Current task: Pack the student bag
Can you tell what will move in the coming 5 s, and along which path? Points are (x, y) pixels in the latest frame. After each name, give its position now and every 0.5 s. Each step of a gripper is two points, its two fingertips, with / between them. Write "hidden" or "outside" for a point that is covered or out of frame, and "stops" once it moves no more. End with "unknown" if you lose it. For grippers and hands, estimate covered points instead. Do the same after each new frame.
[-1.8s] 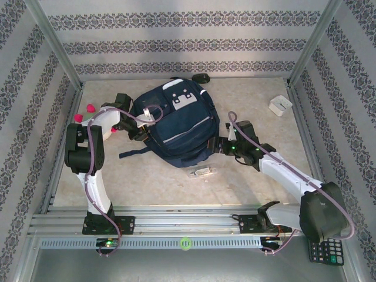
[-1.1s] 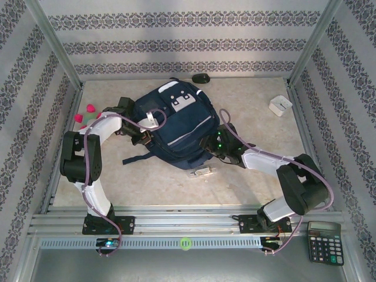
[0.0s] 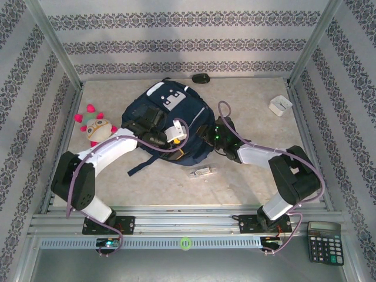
navy blue backpack: (170, 122) (170, 122) (170, 122) (171, 118) (174, 117) (176, 116) (176, 117) (173, 117) (170, 118) stops
left gripper: (180, 157)/(183, 144) (169, 147)/(171, 134) (169, 152)/(170, 127) (173, 143)/(173, 135) (175, 132)/(177, 129) (176, 127)/(177, 124) (176, 127)/(177, 124) (173, 128)/(175, 126) (172, 136)/(175, 131) (183, 142)/(185, 137) (187, 141)/(189, 138)
right gripper: (200, 130)/(198, 135) (206, 132)/(204, 139) (204, 140)/(203, 147) (200, 144)/(199, 151) (191, 145)/(190, 152) (186, 145)/(185, 150) (189, 143)/(189, 148) (200, 138)/(200, 143) (205, 139)/(205, 143) stops

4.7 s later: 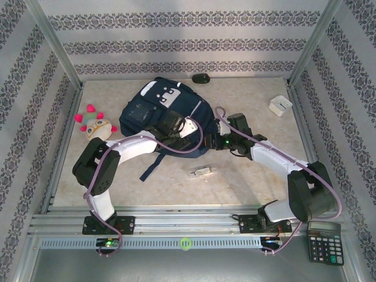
navy blue backpack: (168, 118) (168, 118) (168, 118) (169, 118) (168, 122) (167, 126) (167, 127) (166, 131) (167, 137) stops
left gripper: (189, 143)/(192, 140) (185, 140)/(188, 137) (182, 137)/(184, 134) (178, 135)/(180, 132) (169, 139)/(171, 136) (170, 143)/(173, 138) (180, 145)/(183, 141) (183, 149)/(184, 145) (175, 158)/(176, 155) (172, 158)/(174, 153) (172, 160)/(174, 148)
right gripper: (206, 139)/(206, 144) (202, 139)/(202, 144) (197, 138)/(199, 144) (193, 137)/(195, 143) (199, 136)/(201, 141) (202, 136)/(203, 141) (203, 136)/(204, 141) (203, 131)/(204, 136) (217, 111)/(217, 117) (208, 122)/(208, 130) (199, 134)/(199, 144)

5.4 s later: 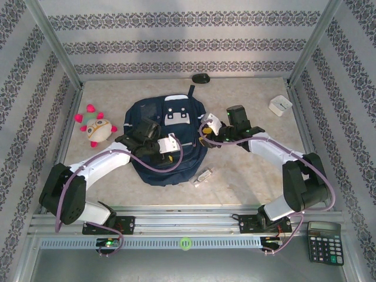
navy blue backpack: (166, 139) (166, 139) (166, 139) (166, 138) (167, 137) (167, 136) (173, 130) (181, 128) (188, 126) stops
left gripper: (171, 161)/(173, 147) (170, 155)/(171, 152) (170, 154)/(171, 151) (171, 152)/(171, 149) (172, 149)/(173, 146) (170, 145)/(175, 136) (154, 150)/(156, 141) (164, 151)/(164, 144) (172, 152)/(172, 146) (176, 155)/(177, 149) (181, 158)/(182, 152)
right gripper: (204, 130)/(201, 143) (200, 139)/(200, 142) (198, 139)/(197, 144) (196, 140)/(195, 145) (193, 142)/(192, 147) (194, 142)/(196, 147) (205, 129)/(206, 135) (192, 138)/(192, 144) (182, 144)/(183, 151) (188, 139)/(193, 149) (195, 134)/(202, 147)

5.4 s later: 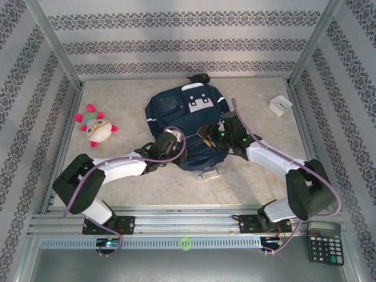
left gripper: (184, 160)/(186, 154) (184, 158)/(186, 153) (176, 156)/(177, 151) (173, 151)/(175, 146) (177, 144)/(181, 137) (195, 145)/(198, 141) (196, 138)/(198, 135) (190, 129)/(192, 126) (185, 121)/(187, 119) stops
right gripper: (200, 130)/(209, 145) (201, 133)/(208, 144) (202, 135)/(206, 141) (208, 132)/(212, 138) (219, 127)/(222, 134) (229, 140)/(229, 145) (222, 146)/(222, 154) (215, 154)/(215, 165) (212, 166)/(213, 178) (209, 168)/(212, 182) (209, 168)/(211, 180)

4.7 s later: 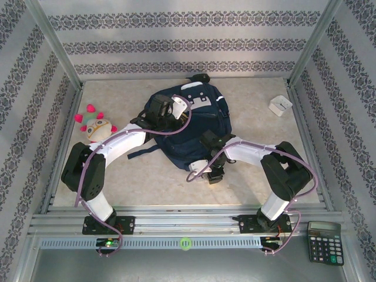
left gripper: (184, 120)/(186, 118) (184, 120)/(186, 118) (186, 118)/(188, 115) (188, 115)/(190, 109) (180, 120)/(183, 109) (171, 143)/(174, 137) (168, 146)/(169, 142) (168, 145)/(169, 141) (169, 147)/(170, 143) (178, 156)/(180, 152) (181, 157)/(183, 147)
right gripper: (209, 169)/(211, 182) (210, 168)/(211, 179) (201, 139)/(203, 150) (197, 121)/(201, 137) (210, 124)/(209, 147) (211, 134)/(213, 147) (217, 139)/(217, 147) (215, 141)/(213, 147) (212, 143)/(211, 147) (212, 141)/(211, 145) (217, 135)/(215, 141)

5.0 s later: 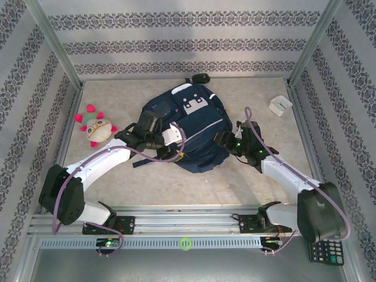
left gripper: (181, 157)/(183, 147) (175, 153)/(177, 140) (180, 147)/(181, 143) (183, 135)/(185, 132) (184, 134)/(186, 130) (182, 138)/(185, 129) (177, 152)/(182, 129) (178, 151)/(181, 139) (187, 145)/(187, 141) stops
right gripper: (217, 135)/(215, 141) (209, 143)/(208, 150) (195, 146)/(194, 154) (191, 150)/(191, 157) (190, 148)/(189, 155) (194, 146)/(192, 153) (205, 144)/(203, 150) (207, 145)/(206, 150) (202, 149)/(202, 156) (192, 158)/(193, 163) (194, 150)/(196, 156)

